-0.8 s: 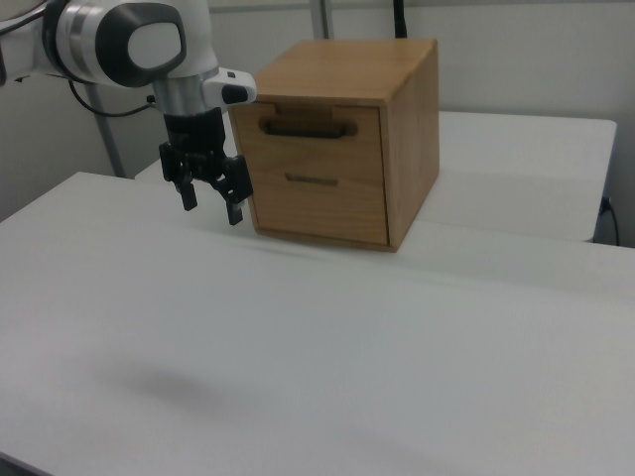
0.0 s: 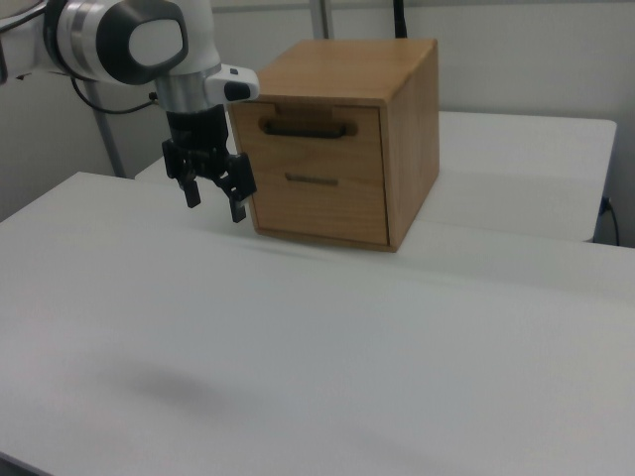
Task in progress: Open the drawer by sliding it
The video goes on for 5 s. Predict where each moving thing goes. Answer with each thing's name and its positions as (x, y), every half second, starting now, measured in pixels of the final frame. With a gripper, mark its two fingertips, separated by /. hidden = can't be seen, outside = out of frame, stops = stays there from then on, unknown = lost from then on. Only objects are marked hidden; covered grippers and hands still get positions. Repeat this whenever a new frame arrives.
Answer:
wooden drawer with black handle: (317, 133) (317, 133) (317, 133) (317, 133) (317, 133) (317, 133) (314, 139) (306, 149) (282, 173) (274, 177) (266, 182)
gripper: (240, 220)/(199, 207) (241, 208)/(206, 188) (265, 198)/(257, 163) (295, 177)/(303, 135) (291, 160)/(298, 119) (306, 161)/(311, 131) (314, 144)/(315, 135) (301, 158)/(303, 150) (265, 191)/(267, 184) (235, 214)/(237, 206) (229, 218)/(231, 210)

